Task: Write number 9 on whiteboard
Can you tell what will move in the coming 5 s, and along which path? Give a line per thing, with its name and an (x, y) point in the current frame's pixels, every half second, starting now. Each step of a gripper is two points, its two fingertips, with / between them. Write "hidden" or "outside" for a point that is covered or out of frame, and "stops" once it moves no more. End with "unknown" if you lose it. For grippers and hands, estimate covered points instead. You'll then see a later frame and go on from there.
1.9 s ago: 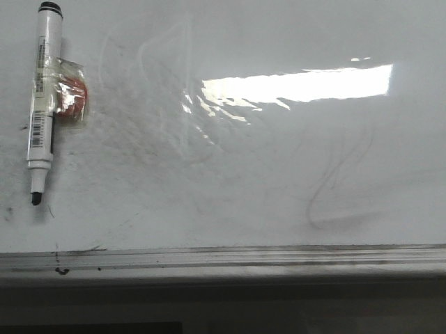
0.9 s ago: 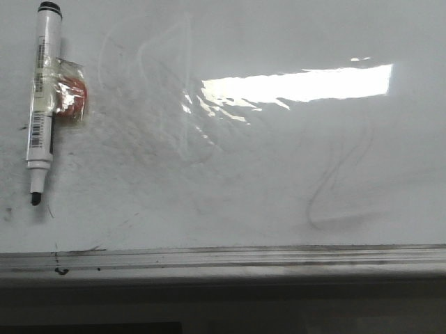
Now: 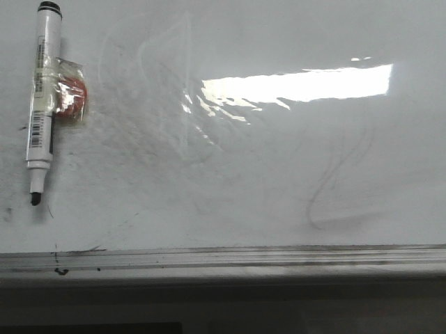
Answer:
white marker with red magnet: (50, 99) (50, 99) (50, 99) (50, 99) (50, 99) (54, 99) (71, 100) (115, 112) (133, 132) (135, 141) (181, 32)
left gripper: outside outside outside outside outside (69, 153)/(45, 157) (75, 158)/(59, 157) (94, 198)/(77, 178) (94, 236)/(80, 201) (94, 251)/(81, 212) outside
right gripper: outside outside outside outside outside outside outside outside (82, 75)/(180, 86) (102, 95)/(160, 101) outside

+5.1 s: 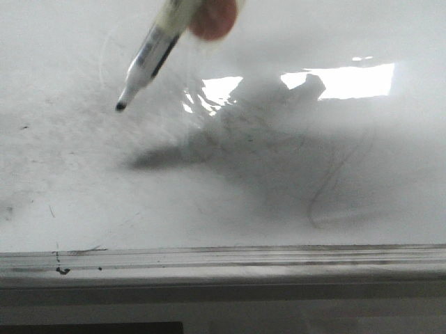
white marker with red magnet: (192, 4) (219, 35) (246, 66) (258, 89) (211, 80) (164, 71) (123, 71) (87, 99) (73, 116) stops
left gripper: outside outside outside outside outside (146, 122)/(120, 103) (122, 112)/(102, 105) (92, 124)/(75, 124) (72, 113)/(53, 123) (60, 76)/(36, 103) outside
right gripper: outside outside outside (238, 55)/(275, 56) (189, 34)/(233, 38) (139, 13)/(191, 20) (167, 14)/(200, 10) (185, 16)/(208, 6) outside outside outside

